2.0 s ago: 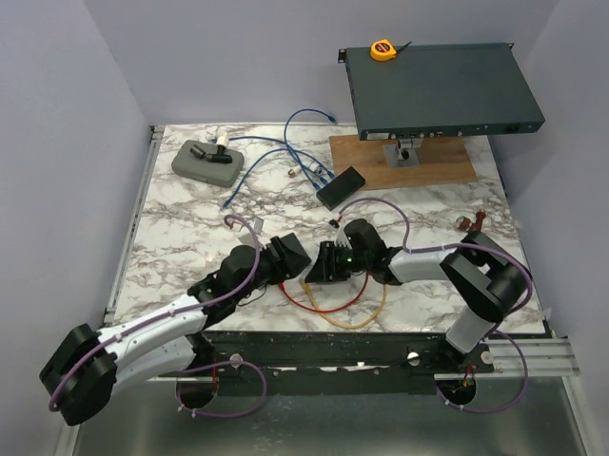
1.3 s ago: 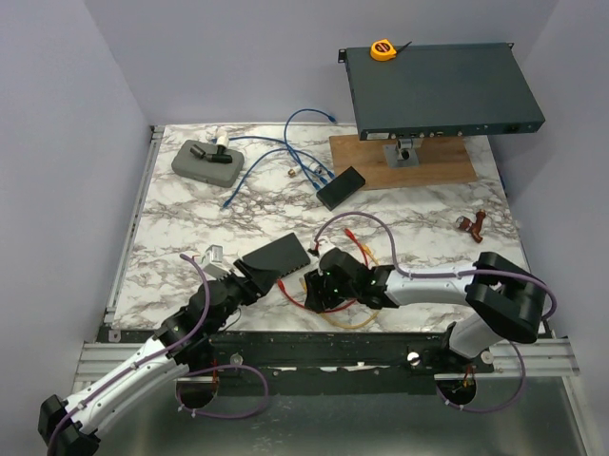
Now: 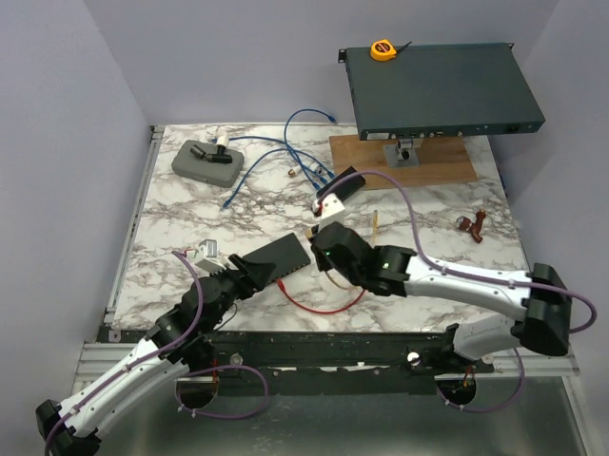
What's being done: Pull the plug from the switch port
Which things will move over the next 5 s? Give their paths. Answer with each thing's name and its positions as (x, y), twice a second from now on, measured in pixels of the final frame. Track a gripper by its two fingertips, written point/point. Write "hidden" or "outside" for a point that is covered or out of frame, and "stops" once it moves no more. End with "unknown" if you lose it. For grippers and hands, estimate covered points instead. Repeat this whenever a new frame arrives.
yellow ethernet cable: (346, 256) (350, 222) (349, 225) (351, 241) (321, 234) (335, 232) (325, 233) (336, 233) (330, 232) (286, 225) (152, 190)
robot's left gripper: (259, 269)/(272, 264) (259, 258)/(274, 255) (252, 239)/(268, 245) (261, 244)/(276, 252) (280, 249)/(294, 265) (302, 248)/(311, 272) (318, 250)/(327, 273) (320, 254)/(328, 268) (330, 263)/(330, 263) (309, 236)/(309, 236) (182, 193)/(182, 193)
robot's right gripper: (315, 245)/(315, 245) (348, 196)/(348, 196) (352, 198)/(352, 197) (346, 219)/(347, 219) (330, 197)/(330, 197) (331, 198)/(331, 198) (327, 202)/(327, 202) (327, 204)/(327, 204) (328, 205)/(328, 205) (343, 209)/(347, 203) (352, 222)/(368, 221)

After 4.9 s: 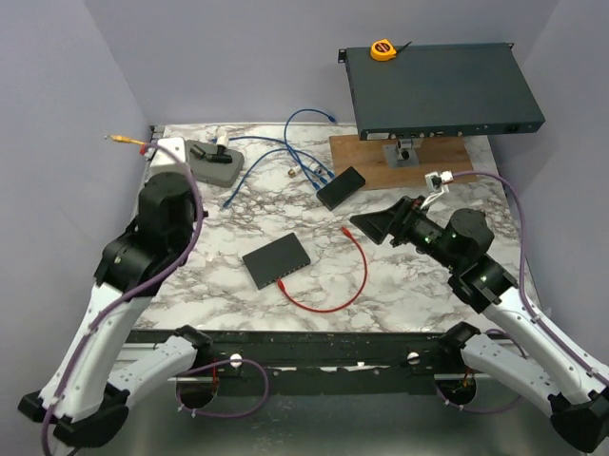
yellow ethernet cable: (147, 185) (171, 211) (177, 230) (183, 249) stops
red ethernet cable: (331, 278) (331, 278) (331, 278) (331, 278) (331, 278) (331, 278) (331, 278) (331, 278) (333, 277) (342, 269) (346, 263)
small dark grey network switch: (276, 260) (276, 260) (276, 260) (276, 260) (276, 260) (276, 260) (276, 260) (276, 260) (279, 259) (292, 253) (296, 252)
robot's left gripper: (190, 188)/(190, 188) (188, 208)/(188, 208) (200, 226)/(200, 226) (202, 237)/(215, 235) (197, 216)/(230, 203) (221, 258)/(249, 243) (246, 270)/(268, 257) (247, 273)/(262, 261) (249, 277)/(267, 266) (273, 271)/(290, 265) (272, 257)/(291, 250)
robot's right gripper: (353, 217)/(368, 215) (350, 240)/(367, 240) (350, 245)/(367, 245) (355, 243)/(374, 244) (355, 238)/(377, 241) (324, 269)/(345, 262) (305, 280)/(328, 273) (296, 274)/(309, 273) (298, 272)/(311, 272) (312, 277)/(326, 277) (312, 268)/(324, 268)

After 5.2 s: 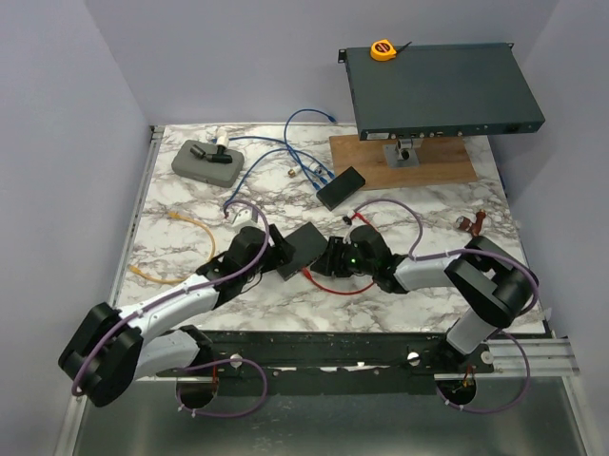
robot's left gripper: (273, 254)/(293, 248) (272, 262)/(292, 256) (272, 264)/(291, 258) (273, 265)/(290, 259) (273, 264)/(291, 259) (275, 264)/(291, 259) (275, 264)/(290, 259) (275, 267)/(290, 263) (273, 278)/(289, 275) (277, 277)/(294, 275) (277, 272)/(295, 270)
robot's right gripper: (311, 267)/(322, 268) (304, 272)/(311, 272) (301, 271)/(306, 273) stops

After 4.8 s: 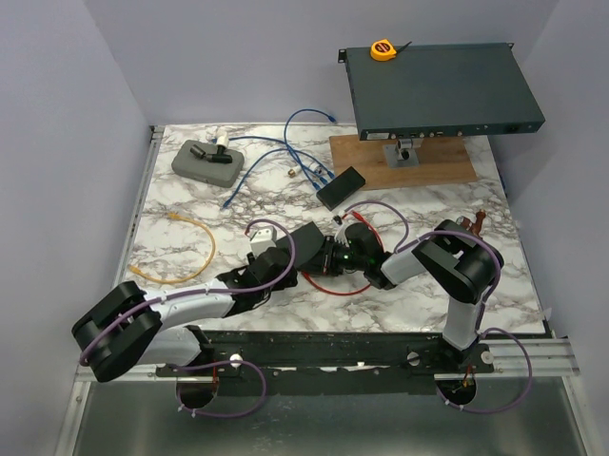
red ethernet cable: (350, 259) (350, 261) (351, 263) (352, 266) (353, 270) (353, 270) (354, 270) (358, 273) (348, 261) (336, 246) (306, 248)
robot's left gripper: (277, 273)/(295, 271) (278, 271)/(295, 268) (279, 270)/(297, 267) (280, 268)/(298, 265) (280, 269)/(298, 266) (273, 264)/(292, 261) (255, 270)/(272, 265) (253, 274)/(270, 269) (247, 253)/(266, 250) (289, 248)/(301, 267) (304, 252)/(312, 275)
robot's right gripper: (303, 270)/(304, 270) (303, 271)/(304, 272) (305, 271)/(306, 271) (307, 279)/(308, 279) (307, 280)/(313, 281) (317, 282)/(333, 277) (322, 301)/(337, 291) (329, 298)/(330, 297) (326, 250)/(326, 250) (318, 225)/(318, 225) (301, 231)/(301, 231)

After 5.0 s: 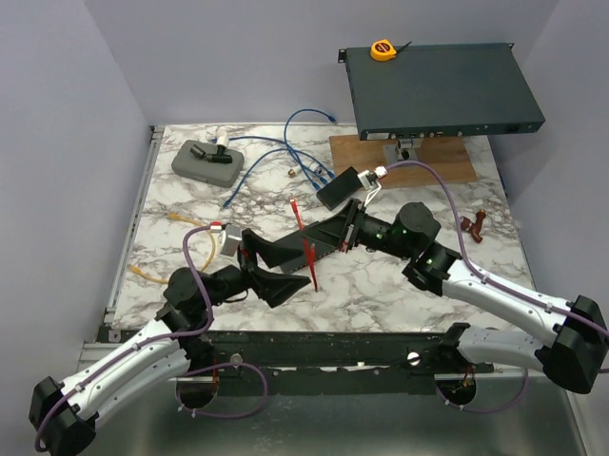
red ethernet cable: (306, 248) (301, 248) (259, 225) (181, 211) (150, 218) (172, 233) (177, 247) (179, 253) stops
robot's left gripper: (303, 252)/(310, 276) (312, 260)/(316, 269) (309, 260)/(309, 260) (174, 209)/(174, 209) (192, 226)/(192, 226) (203, 228)/(203, 228) (198, 234)/(217, 230) (223, 237)/(250, 222) (247, 268)/(269, 254) (259, 266)/(280, 252) (277, 263)/(288, 256)
robot's right gripper: (302, 231)/(302, 231) (298, 234)/(298, 234) (308, 238)/(316, 233) (346, 241)/(364, 234) (342, 269)/(361, 263) (344, 274)/(361, 269) (346, 277)/(364, 272) (342, 267)/(364, 263) (318, 261)/(341, 260) (317, 234)/(337, 236) (322, 240)/(331, 241)

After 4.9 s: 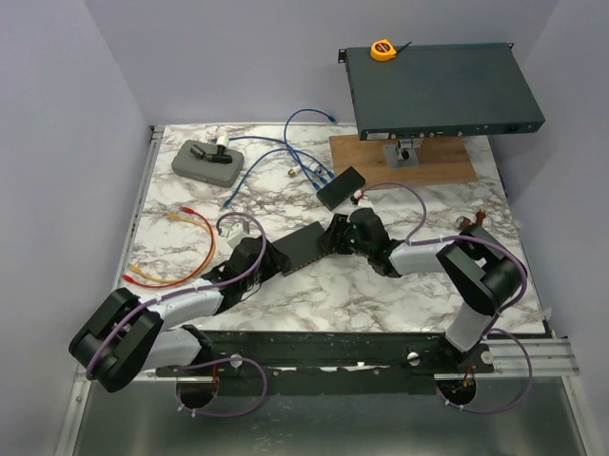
small dark grey network switch: (302, 248) (324, 244) (358, 235) (374, 225) (386, 219) (388, 218) (389, 218) (390, 222) (392, 223) (396, 221) (399, 222)
robot's left gripper: (274, 264)/(286, 256) (300, 255)/(308, 252) (334, 243)/(341, 242) (350, 231)/(357, 231) (362, 225)/(369, 224) (364, 224)/(371, 223) (365, 224)/(373, 223) (366, 229)/(377, 228) (367, 232)/(377, 231) (372, 228)/(381, 227) (373, 228)/(387, 227)
robot's right gripper: (319, 239)/(331, 240) (346, 240)/(352, 242) (381, 232)/(387, 235) (397, 225)/(402, 230) (409, 218)/(415, 223) (411, 217)/(417, 222) (413, 216)/(419, 222) (411, 215)/(421, 226) (412, 221)/(422, 229) (418, 215)/(426, 223) (415, 215)/(430, 228)

